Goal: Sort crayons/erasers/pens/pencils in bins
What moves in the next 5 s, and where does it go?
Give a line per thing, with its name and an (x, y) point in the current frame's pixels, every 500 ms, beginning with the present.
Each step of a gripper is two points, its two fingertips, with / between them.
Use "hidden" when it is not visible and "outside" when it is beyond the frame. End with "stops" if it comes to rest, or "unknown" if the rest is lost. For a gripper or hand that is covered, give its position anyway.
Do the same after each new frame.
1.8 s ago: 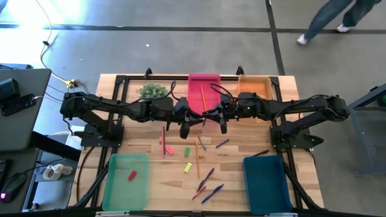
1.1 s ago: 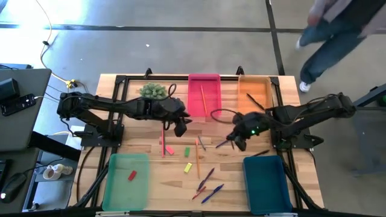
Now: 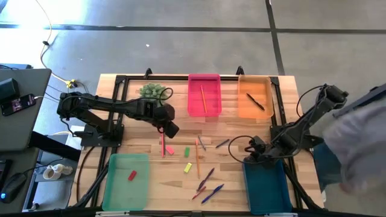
pink pencil: (163, 142) (163, 142) (163, 142) (163, 142) (163, 142) (163, 142) (161, 142) (160, 142) (159, 142) (161, 135) (172, 121)
robot's left gripper: (169, 125)/(172, 127) (165, 128)/(169, 131) (165, 128)/(169, 130) (160, 128)/(164, 130) (155, 133)/(159, 135) (157, 134)/(162, 136) (157, 136)/(162, 138) (157, 136)/(161, 138) (159, 138)/(159, 138) (163, 134)/(163, 134) (177, 114)/(177, 114)
robot's right gripper: (248, 161)/(248, 161) (252, 165)/(252, 165) (251, 167)/(254, 166) (244, 166)/(246, 163) (233, 151)/(235, 147) (230, 142)/(232, 138) (231, 142)/(233, 138) (231, 142)/(233, 138) (231, 142)/(233, 138) (231, 141)/(232, 137) (230, 136)/(233, 133)

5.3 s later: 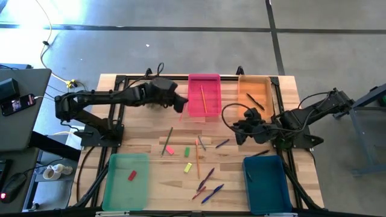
pink pencil: (185, 107) (194, 93) (198, 91) (200, 92) stops
robot's left gripper: (187, 100)/(187, 100) (194, 87)/(194, 87) (198, 88)/(198, 88) (197, 88)/(198, 89) (196, 88)/(199, 90) (198, 86)/(201, 88) (186, 84)/(188, 87) (182, 81)/(185, 84) (173, 86)/(175, 89) (168, 90)/(170, 93) (169, 95)/(171, 99)
robot's right gripper: (230, 127)/(233, 124) (229, 112)/(232, 110) (230, 108)/(232, 104) (228, 118)/(230, 114) (226, 128)/(227, 124) (224, 136)/(225, 132) (224, 144)/(223, 140) (224, 145)/(223, 141) (224, 143)/(224, 143) (226, 145)/(226, 145) (228, 141)/(228, 141)

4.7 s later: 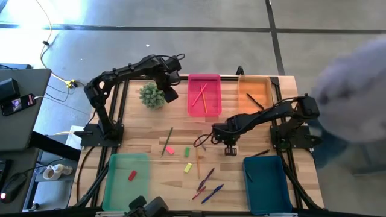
robot's left gripper: (167, 93)/(169, 96) (170, 96)/(172, 100) (176, 101)/(177, 105) (180, 107)/(181, 111) (176, 122)/(178, 126) (174, 136)/(176, 140) (183, 142)/(186, 145) (185, 146)/(189, 149) (185, 148)/(191, 151) (185, 148)/(191, 152) (184, 151)/(189, 154)
robot's right gripper: (227, 144)/(227, 144) (231, 138)/(231, 138) (245, 148)/(245, 148) (258, 163)/(258, 163) (266, 174)/(266, 174) (265, 177)/(266, 174) stops

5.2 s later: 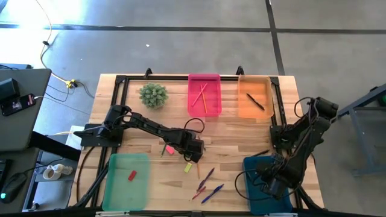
robot's left gripper: (184, 151)/(187, 153) (185, 152)/(187, 153) (174, 150)/(175, 152) (142, 156)/(143, 158) (130, 171)/(132, 173) (130, 179)/(132, 180) (131, 182)/(136, 185) (136, 179)/(141, 181) (155, 126)/(158, 127) (168, 96)/(170, 97) (169, 83)/(170, 85)
robot's right gripper: (263, 176)/(265, 173) (262, 175)/(263, 172) (254, 167)/(255, 164) (245, 153)/(246, 150) (231, 146)/(232, 142) (223, 140)/(223, 136) (238, 138)/(239, 135) (248, 139)/(249, 136) (253, 137)/(254, 134) (256, 146)/(257, 143) (255, 148)/(257, 146)

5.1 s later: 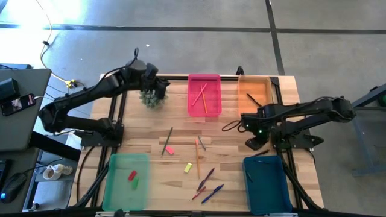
black pen: (259, 154) (259, 154) (259, 154) (259, 154) (259, 154) (259, 154) (256, 153) (247, 151) (239, 149) (234, 147) (233, 146)
robot's left gripper: (168, 81)/(170, 83) (163, 74)/(165, 76) stops
robot's right gripper: (257, 150)/(259, 149) (259, 153)/(262, 152) (259, 149)/(261, 147) (260, 152)/(263, 150) (261, 155)/(264, 153) (264, 157)/(267, 155) (260, 155)/(264, 154) (253, 152)/(256, 151) (241, 150)/(245, 150) (236, 146)/(239, 146) (232, 137)/(234, 136)

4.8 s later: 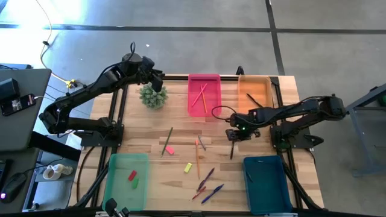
black pen: (233, 146) (233, 146) (233, 146) (233, 146) (233, 146) (231, 145) (230, 143) (226, 134) (228, 113) hidden hidden
robot's left gripper: (162, 72)/(164, 74) (162, 84)/(164, 85) (167, 108)/(169, 109) (165, 126)/(167, 128) (165, 129)/(167, 131) (164, 129)/(166, 131) (158, 121)/(160, 123) (157, 112)/(160, 115) (157, 108)/(159, 111) (156, 106)/(160, 111) (156, 111)/(161, 114)
robot's right gripper: (234, 141)/(237, 141) (229, 131)/(230, 129) (236, 132)/(234, 128) (236, 137)/(232, 133) (235, 140)/(231, 137) (236, 141)/(234, 139) (235, 140)/(235, 140) (232, 138)/(232, 138) (230, 118)/(231, 118) (249, 100)/(249, 100) (256, 103)/(256, 103)

